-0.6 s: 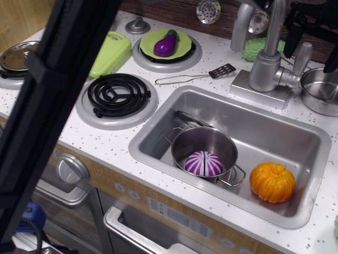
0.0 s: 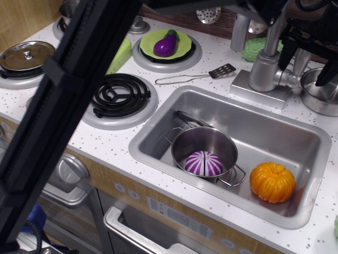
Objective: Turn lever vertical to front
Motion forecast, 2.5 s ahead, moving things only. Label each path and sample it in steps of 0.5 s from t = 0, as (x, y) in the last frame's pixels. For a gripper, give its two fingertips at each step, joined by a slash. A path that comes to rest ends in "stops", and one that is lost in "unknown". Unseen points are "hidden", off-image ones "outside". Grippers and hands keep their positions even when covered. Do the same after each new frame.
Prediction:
silver faucet lever: (299, 65) (299, 65) (299, 65) (299, 65) (296, 75) (289, 92)
black robot gripper: (281, 69)/(318, 86) (285, 50)/(320, 66) (291, 49)/(320, 62) (296, 51)/(314, 59) (293, 67)/(306, 73) (286, 97)/(292, 99)

